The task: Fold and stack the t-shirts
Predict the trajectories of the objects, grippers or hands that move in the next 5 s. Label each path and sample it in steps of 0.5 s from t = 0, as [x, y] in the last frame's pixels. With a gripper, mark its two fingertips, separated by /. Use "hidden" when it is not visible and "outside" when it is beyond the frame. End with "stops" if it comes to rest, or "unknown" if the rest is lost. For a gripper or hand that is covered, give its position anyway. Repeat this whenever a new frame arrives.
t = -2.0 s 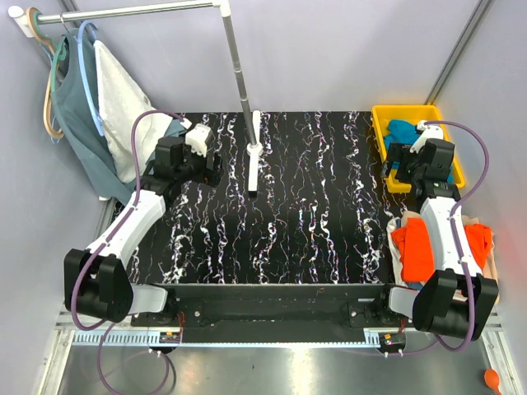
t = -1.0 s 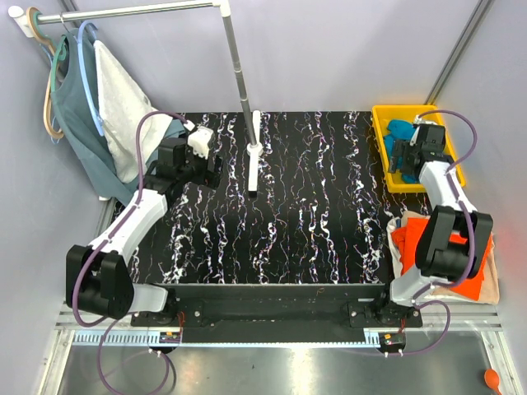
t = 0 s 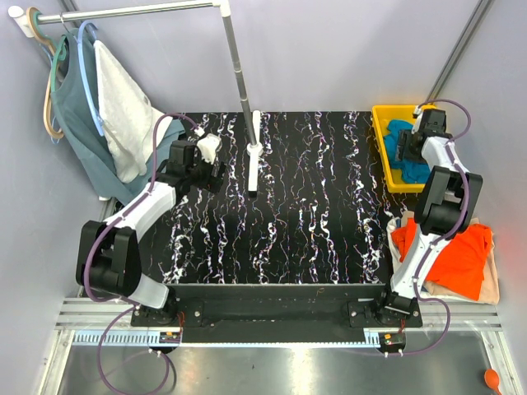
teal t-shirt: [414, 154] [414, 154] [413, 154] [412, 152] [410, 144] [402, 129] [375, 142] [340, 169] [329, 173] [312, 177] [306, 184]
yellow plastic bin: [417, 148] [417, 148] [417, 148] [417, 148] [417, 148] [416, 148] [416, 148] [416, 148] [414, 149] [405, 151] [399, 151]
left gripper: [207, 190]/[217, 193] [207, 189]/[217, 192] [207, 189]/[217, 192] [208, 188]/[218, 191] [209, 181]/[219, 184] [205, 170]/[215, 174] [206, 173]/[217, 177] [205, 178]/[215, 183] [194, 200]/[205, 204] [188, 200]/[199, 204] [189, 200]/[199, 204]
right gripper: [397, 160]/[409, 162] [395, 162]/[406, 164] [400, 157]/[405, 157] [400, 148]/[403, 149] [407, 114]/[410, 115] [423, 78]/[426, 80] [368, 97]/[371, 99] [282, 146]/[286, 147] [255, 158]/[258, 159] [226, 177]/[232, 177] [247, 178]/[262, 177]

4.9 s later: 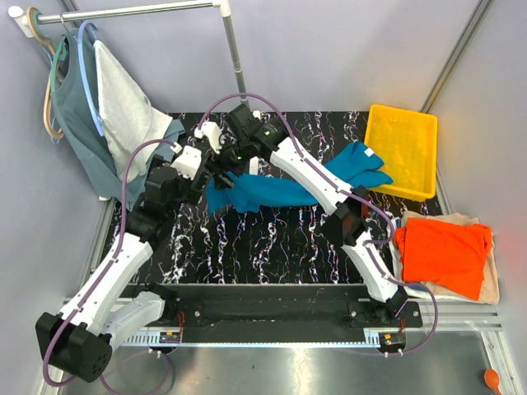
teal t-shirt: [306, 183] [306, 187] [306, 188] [306, 188] [306, 188] [306, 188] [309, 185] [316, 180] [317, 180] stops
left gripper: [186, 200]/[197, 204] [194, 201]/[205, 205] [202, 199]/[212, 203] [206, 194]/[216, 198] [207, 194]/[217, 197] [208, 193]/[218, 197] [211, 195]/[221, 200] [216, 200]/[224, 206] [215, 205]/[220, 208] [213, 189]/[216, 192] [207, 200]/[214, 205]
right gripper: [217, 186]/[232, 185] [318, 160]/[331, 157] [353, 161]/[365, 156] [347, 145]/[359, 141] [344, 150]/[355, 146] [350, 151]/[356, 149] [355, 146]/[358, 145] [356, 135]/[359, 134] [352, 136]/[355, 135] [348, 133]/[351, 132] [352, 130]/[356, 130]

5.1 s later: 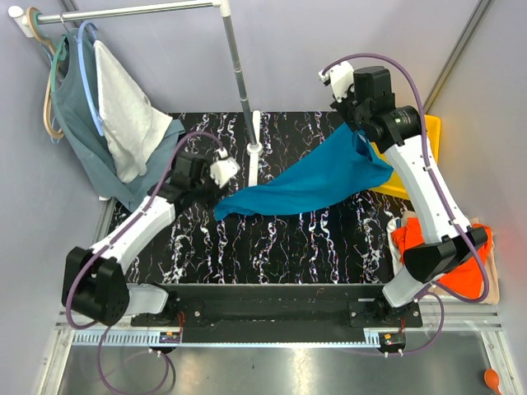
teal t-shirt: [319, 177] [316, 180] [315, 183] [315, 180] [300, 161] [282, 147] [280, 155] [286, 190] [276, 193] [274, 111] [279, 192]
left gripper: [206, 203]/[214, 208] [207, 220]/[216, 225] [213, 216]/[218, 219] [217, 194]/[220, 197] [200, 159]/[203, 161] [172, 142]/[175, 144] [153, 146]/[157, 148] [148, 176]/[151, 177] [158, 155]/[162, 157] [145, 106]/[149, 108] [191, 220]/[194, 223]
right gripper: [353, 130]/[357, 129] [349, 136]/[352, 135] [348, 140]/[351, 139] [350, 136]/[353, 135] [352, 115]/[356, 114] [357, 101]/[360, 100] [367, 110]/[371, 108] [385, 139]/[389, 138] [366, 130]/[370, 129] [370, 81]/[373, 80] [349, 210]/[353, 209]

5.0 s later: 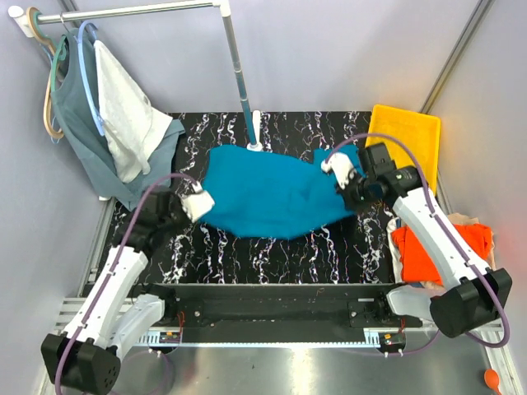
teal t-shirt: [279, 191] [288, 219] [288, 219] [288, 219] [288, 219] [287, 218] [284, 213] [279, 202] [276, 194] stops
left gripper: [191, 219]/[194, 221] [174, 263]/[185, 267] [199, 191]/[209, 198] [209, 171]/[219, 177] [216, 168]/[224, 174] [220, 170]/[228, 177] [217, 168]/[225, 174] [214, 163]/[221, 168] [209, 157]/[215, 162] [201, 152]/[208, 157] [195, 172]/[203, 178]
right gripper: [349, 209]/[352, 207] [361, 256]/[375, 248] [345, 206]/[358, 199] [334, 184]/[346, 177] [332, 176]/[344, 170] [332, 176]/[344, 169] [331, 169]/[341, 162] [327, 159]/[337, 153] [323, 152]/[333, 146] [320, 154]/[331, 148] [314, 171]/[325, 164]

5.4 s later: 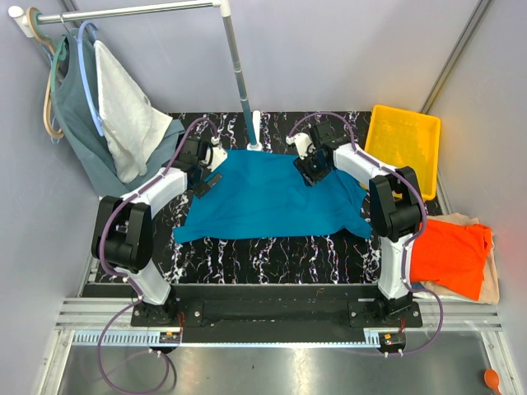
left gripper: [192, 191]/[200, 197] [192, 191]/[200, 197] [191, 194]/[199, 201] [185, 206]/[193, 214] [179, 218]/[187, 228] [175, 226]/[182, 236] [173, 226]/[179, 235] [173, 227]/[177, 233] [175, 229]/[178, 231] [171, 224]/[174, 226] [169, 220]/[172, 222]
right gripper: [310, 185]/[319, 179] [310, 185]/[318, 180] [311, 184]/[315, 183] [319, 192]/[323, 190] [327, 199]/[331, 198] [333, 206]/[337, 204] [336, 210]/[339, 208] [337, 211]/[340, 210] [340, 213]/[343, 211] [348, 224]/[351, 223] [353, 232]/[357, 231]

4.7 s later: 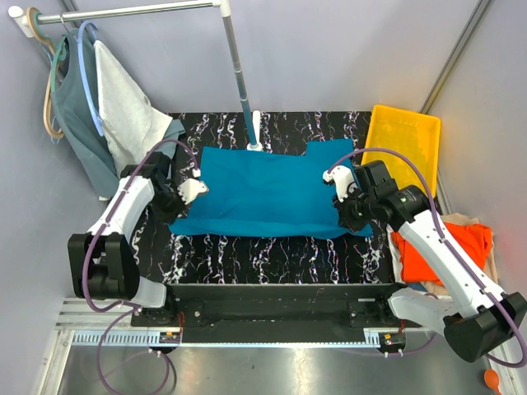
teal t-shirt: [276, 193] [277, 194] [277, 195] [278, 197] [281, 195] [283, 193] [285, 189] [286, 170] [274, 134] [276, 158] [278, 175]
left gripper: [169, 221]/[171, 224] [169, 218]/[172, 220] [170, 214]/[172, 217] [170, 211]/[173, 213] [178, 195]/[181, 197] [184, 188]/[187, 191] [182, 185]/[184, 188] [172, 145]/[175, 146] [159, 107]/[163, 109] [137, 116]/[141, 118] [120, 123]/[124, 125]
right gripper: [352, 230]/[355, 229] [355, 234]/[358, 233] [359, 239]/[362, 237] [362, 243]/[365, 241] [354, 208]/[357, 206] [350, 200]/[353, 198] [355, 190]/[359, 189] [363, 149]/[367, 148] [366, 99]/[369, 97] [405, 119]/[408, 118] [435, 135]/[438, 133]

